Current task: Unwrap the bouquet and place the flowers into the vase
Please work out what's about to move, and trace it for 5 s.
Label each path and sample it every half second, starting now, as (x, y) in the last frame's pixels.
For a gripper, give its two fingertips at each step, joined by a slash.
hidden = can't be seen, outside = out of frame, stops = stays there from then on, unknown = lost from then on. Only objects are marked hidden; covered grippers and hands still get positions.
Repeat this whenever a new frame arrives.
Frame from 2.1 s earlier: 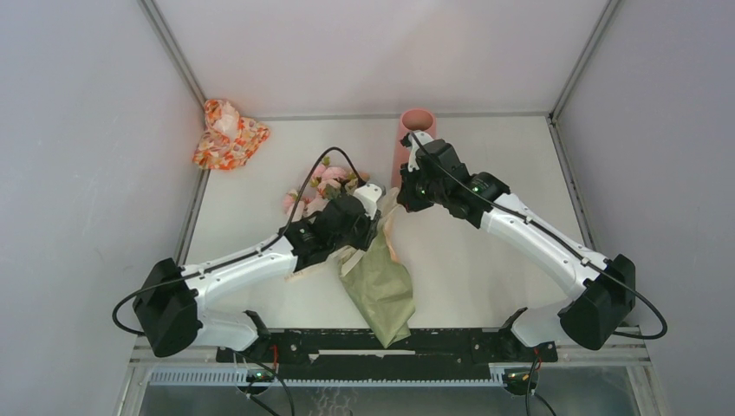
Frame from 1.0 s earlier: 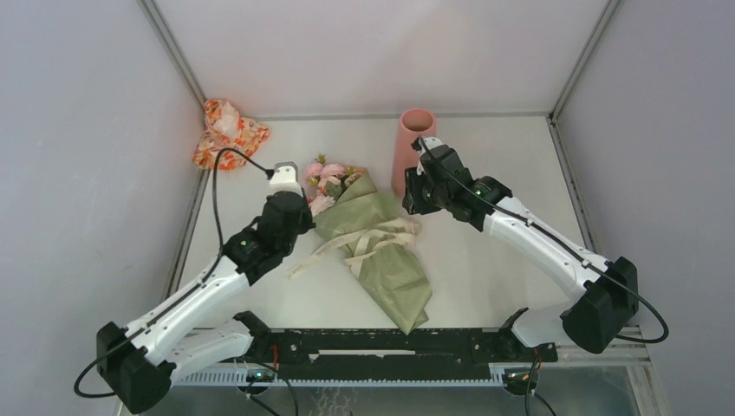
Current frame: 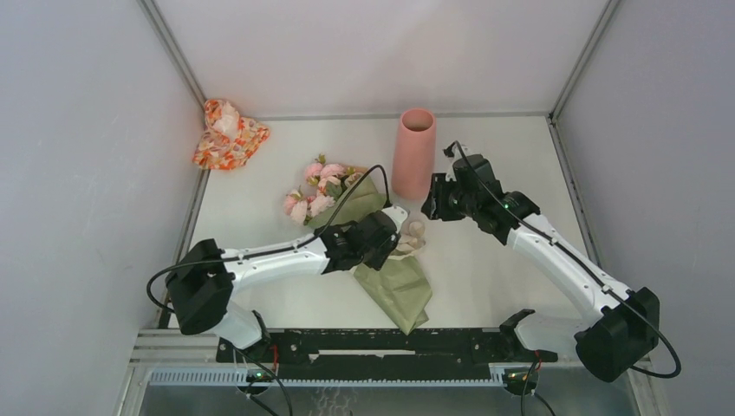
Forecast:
green and orange wrapping paper: (374, 246) (374, 246) (374, 246) (367, 249) (330, 262) stops
cream ribbon: (374, 246) (372, 244) (361, 242) (338, 237) (315, 232) (310, 245) (314, 260) (325, 276) stops
peach flower stem: (362, 217) (362, 217) (362, 217) (358, 218) (341, 221) stops
pale pink flower stem with green bud: (328, 231) (328, 231) (328, 231) (325, 231) (307, 231) stops
pink flower stem with two blooms: (339, 225) (339, 225) (339, 225) (335, 226) (314, 228) stops
pink flower stem with dark leaves: (346, 211) (346, 211) (346, 211) (343, 212) (327, 213) stops
robot's left gripper: (375, 249)/(384, 256) (367, 249)/(367, 249) (332, 237)/(332, 237) (307, 232)/(307, 232) (290, 191)/(290, 191) (287, 180)/(290, 180) (382, 161)/(399, 165) (287, 167)/(308, 162) (248, 215)/(268, 206) (223, 230)/(241, 218) (227, 228)/(248, 216)
robot's right gripper: (423, 208)/(435, 208) (416, 212)/(427, 211) (398, 235)/(409, 233) (377, 241)/(390, 235) (364, 230)/(378, 223) (334, 248)/(347, 237) (393, 202)/(412, 194) (359, 243)/(377, 233) (329, 246)/(329, 246) (266, 263)/(268, 261) (335, 246)/(349, 237)

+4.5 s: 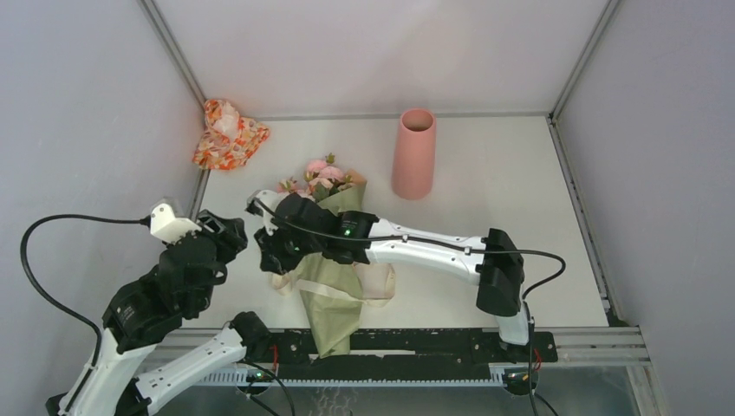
green and orange wrapping paper: (326, 264) (326, 264) (326, 264) (325, 264) (319, 264) (316, 264) (317, 264) (316, 264) (312, 264) stops
cream ribbon: (325, 280) (325, 280) (325, 280) (325, 281) (323, 288) (323, 296) (321, 295) (322, 297) (325, 302) stops
robot's left gripper: (222, 230)/(240, 219) (228, 227)/(249, 216) (227, 227)/(248, 215) (229, 226)/(250, 215) (221, 231)/(242, 219) (214, 235)/(234, 222) (217, 232)/(237, 219) (220, 228)/(240, 216) (221, 229)/(241, 217) (225, 230)/(245, 218) (236, 224)/(256, 214)
robot's right gripper: (264, 264)/(269, 258) (335, 245)/(349, 236) (359, 243)/(373, 235) (350, 246)/(354, 244) (304, 263)/(304, 263) (278, 280)/(289, 272) (300, 260)/(314, 247) (309, 264)/(326, 254) (280, 278)/(296, 267) (304, 264)/(304, 264) (302, 251)/(314, 242)

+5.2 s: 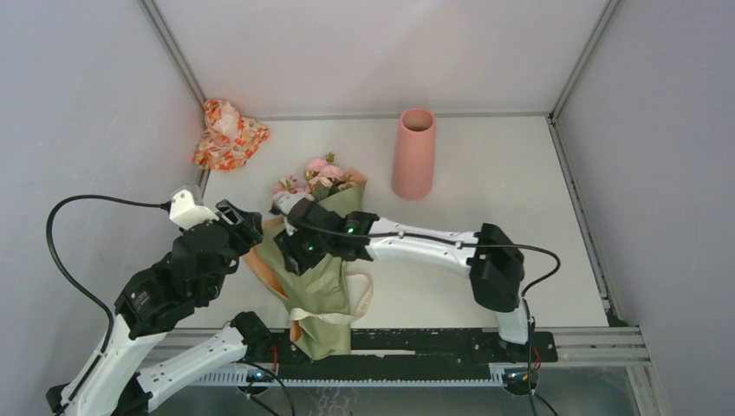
green and orange wrapping paper: (309, 264) (308, 264) (300, 265) (303, 265) (332, 261) (350, 260) (353, 260) (350, 260) stops
cream ribbon: (327, 305) (327, 308) (323, 313) (323, 316) (333, 338) (338, 347) stops
pale pink flower stem with green bud: (304, 232) (304, 232) (304, 232) (306, 231) (316, 225) stops
robot's left gripper: (238, 224)/(258, 213) (232, 226)/(253, 215) (215, 222)/(235, 209) (217, 225)/(238, 212) (262, 216)/(284, 207) (301, 233)/(320, 227) (327, 253)/(343, 248) (354, 274)/(361, 273) (381, 306)/(382, 306) (389, 346)/(391, 348) (395, 346)/(397, 349)
robot's right gripper: (287, 269)/(299, 258) (278, 300)/(290, 285) (287, 314)/(294, 306) (315, 286)/(315, 286) (387, 253)/(387, 253) (421, 248)/(429, 247) (427, 237)/(454, 239) (425, 222)/(454, 226) (414, 222)/(443, 224) (371, 218)/(392, 215) (353, 233)/(365, 231)

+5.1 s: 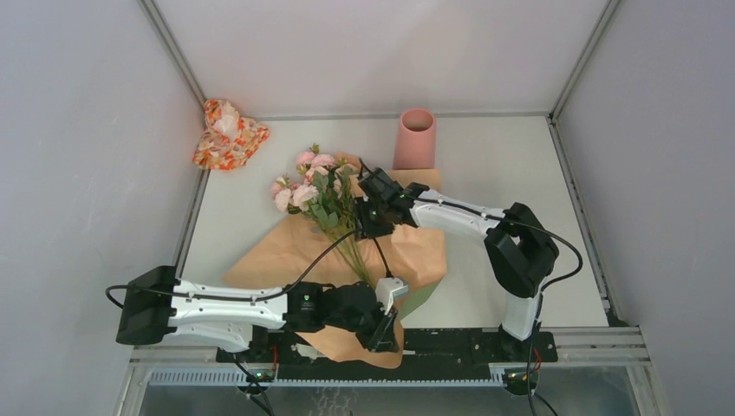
green and orange wrapping paper: (347, 263) (356, 264) (358, 260) (358, 260) (362, 261) (363, 267) stops
peach flower stem: (349, 215) (349, 215) (349, 215) (349, 215) (349, 215) (349, 215) (349, 215) (349, 215) (348, 214) (347, 213) (356, 190)
robot's left gripper: (395, 346)/(397, 348) (393, 339)/(395, 341) (298, 234)/(314, 232) (245, 234)/(259, 228) (272, 219)/(295, 213) (282, 229)/(301, 224) (258, 224)/(270, 218) (234, 208)/(252, 199) (224, 208)/(245, 198) (234, 209)/(257, 200) (234, 212)/(257, 204)
robot's right gripper: (357, 237)/(370, 235) (383, 248)/(396, 246) (362, 215)/(379, 212) (355, 243)/(361, 240) (379, 345)/(385, 337) (408, 378)/(416, 370) (380, 274)/(395, 270) (335, 202)/(346, 199) (343, 185)/(352, 184) (345, 201)/(346, 201) (346, 195)/(346, 195)

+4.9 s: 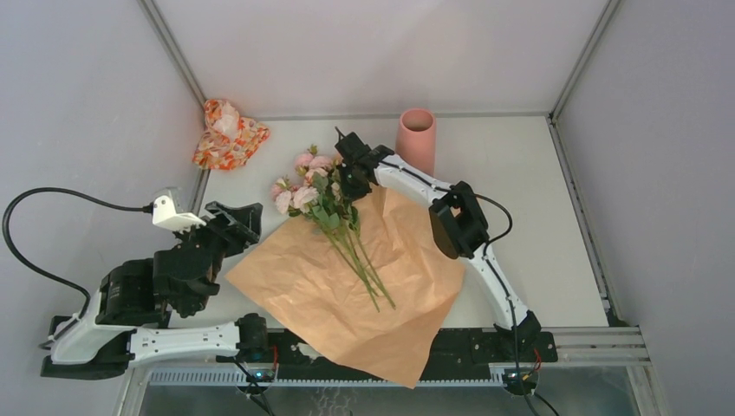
peach flower stem: (347, 213) (378, 136) (408, 59) (429, 55) (429, 75) (428, 94) (424, 85) stops
pale pink flower stem with green bud: (322, 226) (322, 226) (322, 226) (322, 226) (322, 226) (322, 226) (322, 226) (322, 226) (320, 223) (318, 218) (293, 206)
robot's left gripper: (236, 212)/(259, 203) (233, 213)/(255, 204) (250, 211)/(274, 203) (257, 213)/(281, 206) (268, 212)/(292, 205) (292, 214)/(316, 205) (312, 212)/(330, 203) (329, 230)/(340, 221) (331, 239)/(334, 237) (327, 228)/(327, 228) (297, 211)/(297, 211)
robot's right gripper: (346, 201)/(346, 201) (346, 138)/(346, 138) (407, 49)/(407, 49) outside (442, 34)/(442, 34) (414, 71)/(450, 72) (423, 90)/(461, 86) (399, 138)/(433, 129) (392, 165)/(423, 156) (369, 194)/(396, 183) (348, 215)/(369, 207)

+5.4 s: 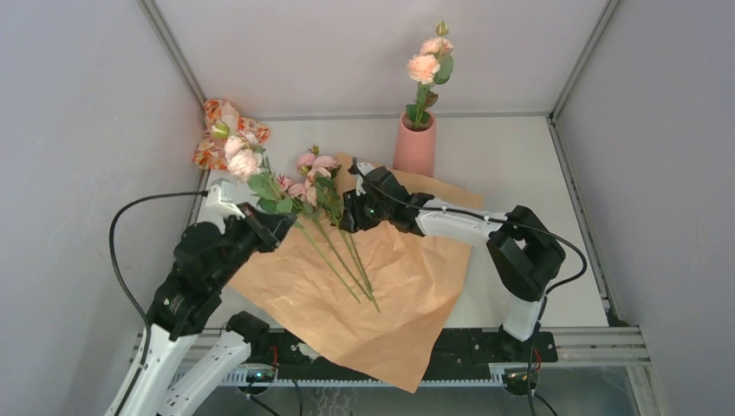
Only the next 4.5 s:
pale pink flower stem with green bud: (273, 198) (258, 209) (242, 214) (242, 215) (241, 215) (237, 217) (235, 217) (235, 216) (238, 212) (245, 207)
pink flower stem with two blooms: (317, 223) (317, 223) (317, 222) (317, 222) (316, 222) (305, 144) (367, 83) (455, 38) (469, 21) (436, 38)
robot's left gripper: (295, 215)/(295, 215) (287, 234)/(287, 234) (281, 243)/(281, 243) (280, 243)/(280, 243) (278, 242)/(278, 242) (275, 244)/(275, 244) (269, 246)/(269, 246) (269, 245)/(269, 245) (274, 240)/(274, 240) (283, 233)/(283, 233)
robot's right gripper: (339, 227)/(349, 222) (303, 231)/(311, 226) (311, 229)/(322, 224) (314, 227)/(324, 223) (319, 226)/(319, 226) (308, 160)/(308, 160) (355, 99)/(355, 99) (466, 22)/(466, 22) outside (435, 21)/(435, 21)

